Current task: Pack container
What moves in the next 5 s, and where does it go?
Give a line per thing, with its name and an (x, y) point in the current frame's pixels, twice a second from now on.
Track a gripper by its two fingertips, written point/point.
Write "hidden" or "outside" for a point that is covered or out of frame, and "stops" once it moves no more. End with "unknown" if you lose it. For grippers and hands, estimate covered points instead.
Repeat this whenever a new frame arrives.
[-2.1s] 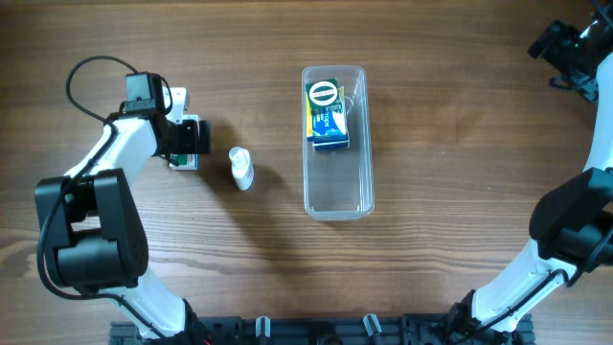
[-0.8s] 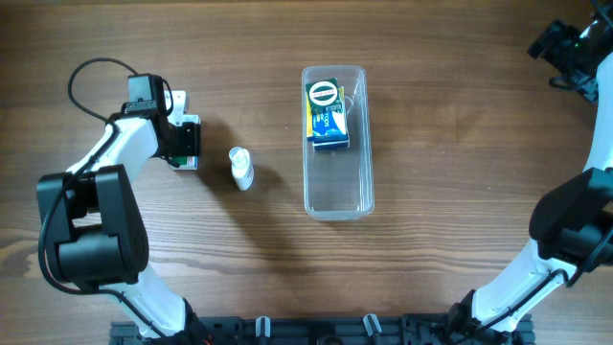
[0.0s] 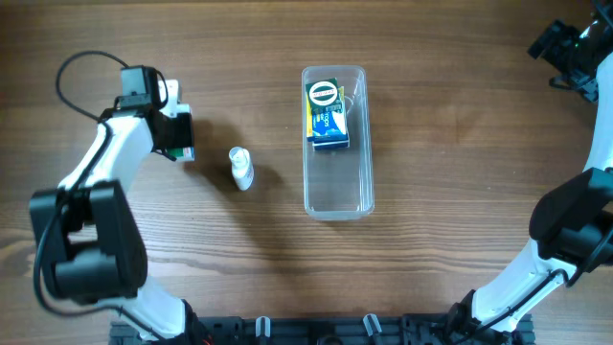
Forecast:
green and white box: (181, 132) (222, 91) (340, 136) (342, 154) (345, 167) (348, 178) (348, 184) stops
robot's left gripper: (172, 132)/(190, 131) (217, 86)/(239, 90) (331, 134)/(352, 136) (331, 151)/(351, 148) (334, 164)/(354, 162) (340, 170)/(362, 169) (343, 157)/(372, 157) (225, 104)/(276, 101) (202, 134)/(248, 135) (217, 156)/(258, 162) (219, 161)/(259, 166)

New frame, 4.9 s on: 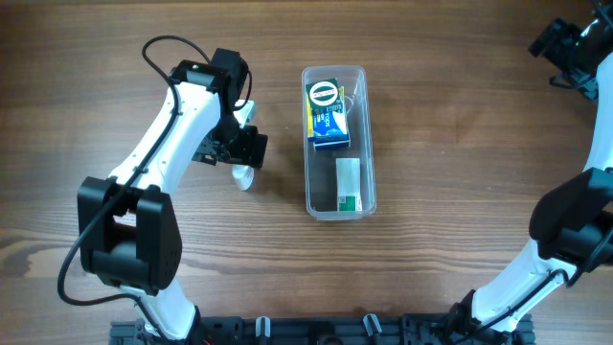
small white bottle: (241, 169) (241, 169) (241, 167) (240, 163) (240, 159) (240, 157) (243, 159) (244, 159) (247, 135) (301, 150) (323, 163)
robot's left gripper: (219, 162)/(259, 168) (222, 160)/(260, 165) (223, 166)/(261, 171) (227, 166)/(258, 170) (232, 164)/(254, 167) (233, 162)/(253, 164) (237, 161)/(249, 162) (237, 161)/(248, 163) (242, 141)/(256, 141) (303, 155)/(317, 155) (321, 167)/(334, 166)

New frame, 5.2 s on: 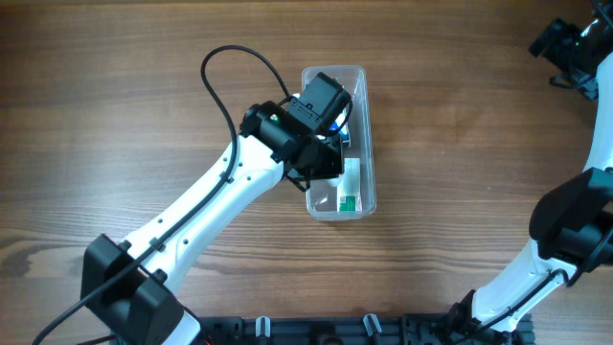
small white bottle: (327, 167) (327, 171) (327, 180) (330, 187) (334, 182) stops
robot's left gripper: (322, 168)/(335, 167) (319, 169)/(331, 168) (317, 172)/(333, 171) (319, 169)/(335, 168) (310, 143)/(359, 145) (227, 126)/(285, 123) (213, 143)/(272, 140) (218, 149)/(273, 152) (198, 172)/(245, 174) (193, 174)/(242, 190) (188, 173)/(239, 191)

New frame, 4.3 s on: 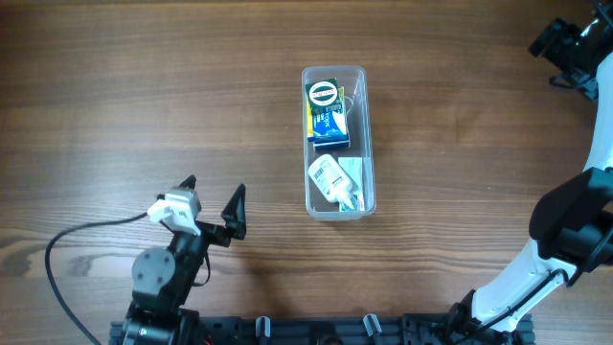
robot's right gripper: (539, 48)/(579, 79) (539, 48)/(579, 79) (539, 48)/(579, 79) (539, 48)/(579, 79) (539, 48)/(579, 79) (539, 48)/(579, 79) (524, 22)/(570, 51) (497, 7)/(554, 32) (456, 79)/(504, 91) (425, 163)/(471, 157) (425, 177)/(474, 167)

